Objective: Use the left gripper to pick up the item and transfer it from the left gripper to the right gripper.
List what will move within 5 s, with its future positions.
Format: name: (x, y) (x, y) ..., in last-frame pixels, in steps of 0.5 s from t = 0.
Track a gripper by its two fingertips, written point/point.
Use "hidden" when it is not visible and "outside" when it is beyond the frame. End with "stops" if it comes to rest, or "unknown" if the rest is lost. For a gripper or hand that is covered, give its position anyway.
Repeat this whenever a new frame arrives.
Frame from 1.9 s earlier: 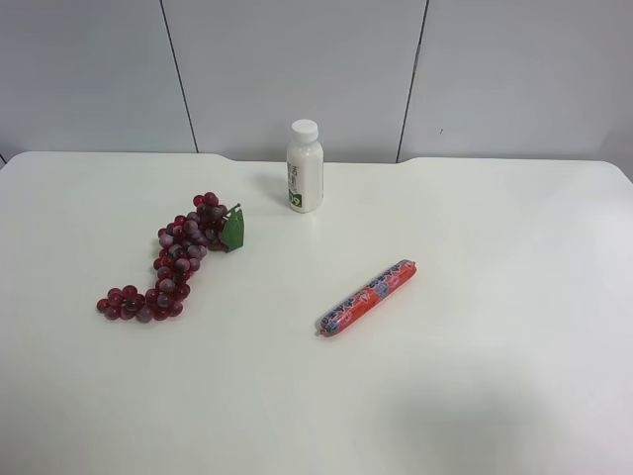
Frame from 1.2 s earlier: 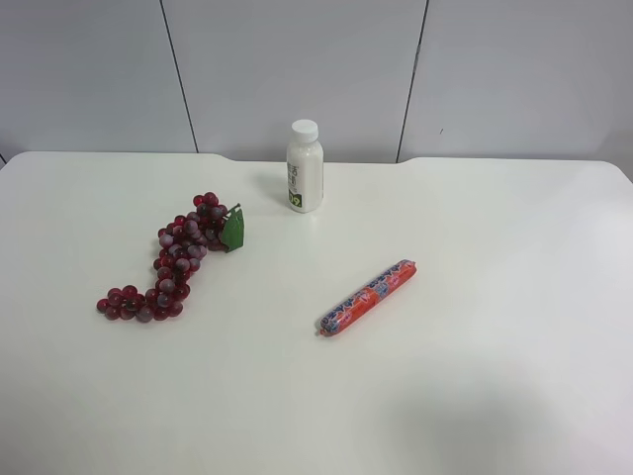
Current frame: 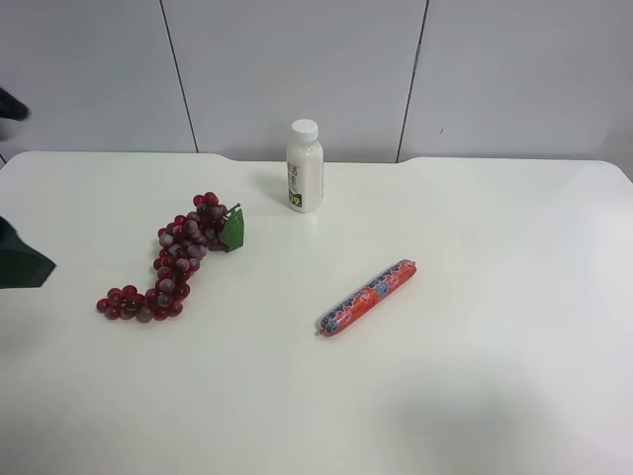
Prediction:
bunch of red grapes: (178, 257) (178, 257) (178, 257) (178, 257) (178, 257) (180, 257) (181, 256) (158, 254) (136, 252) (156, 242) (204, 227)
left gripper: (55, 265)/(42, 259) (128, 308)/(128, 266) (157, 310)/(160, 270) (176, 318)/(183, 281) (189, 325)/(196, 293) (192, 325)/(195, 299) (195, 326)/(194, 306) (166, 295)/(164, 275) (136, 264)/(135, 244) (149, 240)/(148, 218) (189, 220)/(189, 196)

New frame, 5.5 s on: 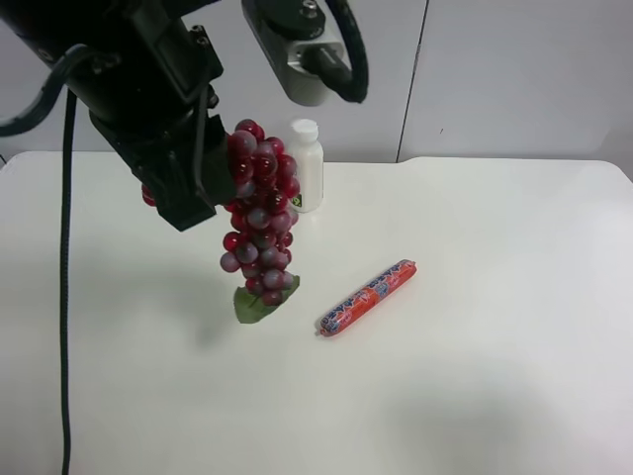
bunch of red grapes: (251, 212) (286, 224) (308, 232) (309, 230) (306, 223) (341, 154) (342, 141) (342, 142) (341, 145) (340, 149) (333, 156)
left gripper: (228, 201)/(229, 174) (258, 215)/(261, 185) (277, 222)/(279, 191) (277, 217)/(279, 185) (276, 207)/(278, 172) (301, 135)/(296, 94) (308, 120)/(301, 75) (309, 121)/(302, 77) (313, 127)/(305, 83) (316, 133)/(309, 89) (317, 140)/(309, 91)
right gripper: outside outside outside outside outside (530, 242)/(593, 171) (396, 223)/(460, 145) (323, 240)/(383, 152) (318, 226)/(364, 160) (314, 211)/(346, 169) (310, 209)/(338, 176)

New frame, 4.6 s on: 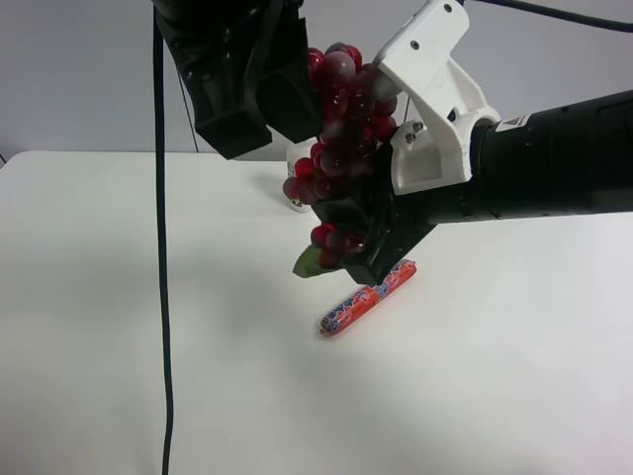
bunch of red grapes: (339, 150) (322, 170) (294, 201) (294, 201) (292, 208) (292, 208) (292, 208) (292, 208) (300, 206) (325, 202) (350, 197)
left gripper: (318, 135)/(310, 91) (316, 154)/(305, 82) (299, 169)/(275, 46) (246, 111)/(199, 4) (119, 100)/(42, 0) outside outside outside outside outside outside
right gripper: (313, 207)/(341, 171) (310, 209)/(338, 177) (310, 211)/(337, 179) (310, 212)/(337, 180) (310, 219)/(336, 187) (310, 219)/(336, 187) (310, 219)/(336, 187) (310, 219)/(336, 187) (317, 218)/(342, 187) (338, 216)/(359, 186) (360, 214)/(377, 186)

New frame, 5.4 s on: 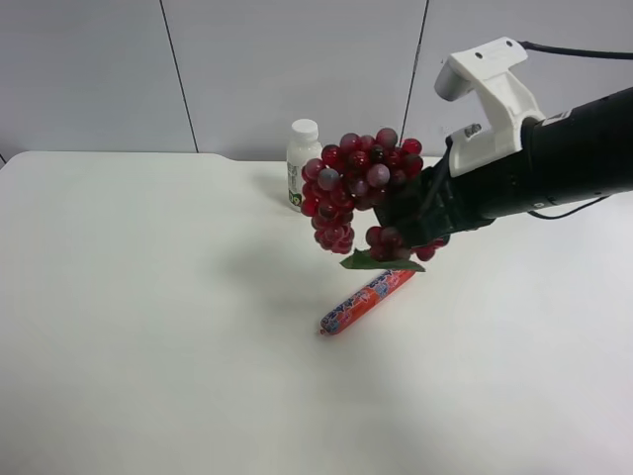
bunch of red grapes: (368, 194) (435, 183) (501, 172) (547, 156) (542, 171) (528, 215) (523, 244) (518, 265) (515, 274) stops
right gripper: (376, 213)/(390, 185) (436, 190)/(450, 167) (496, 166)/(510, 148) (544, 146)/(560, 133) (532, 154)/(555, 151) (509, 194)/(540, 197) (506, 227)/(545, 234) (508, 259)/(568, 259) (509, 271)/(585, 262) (526, 236)/(612, 229) outside

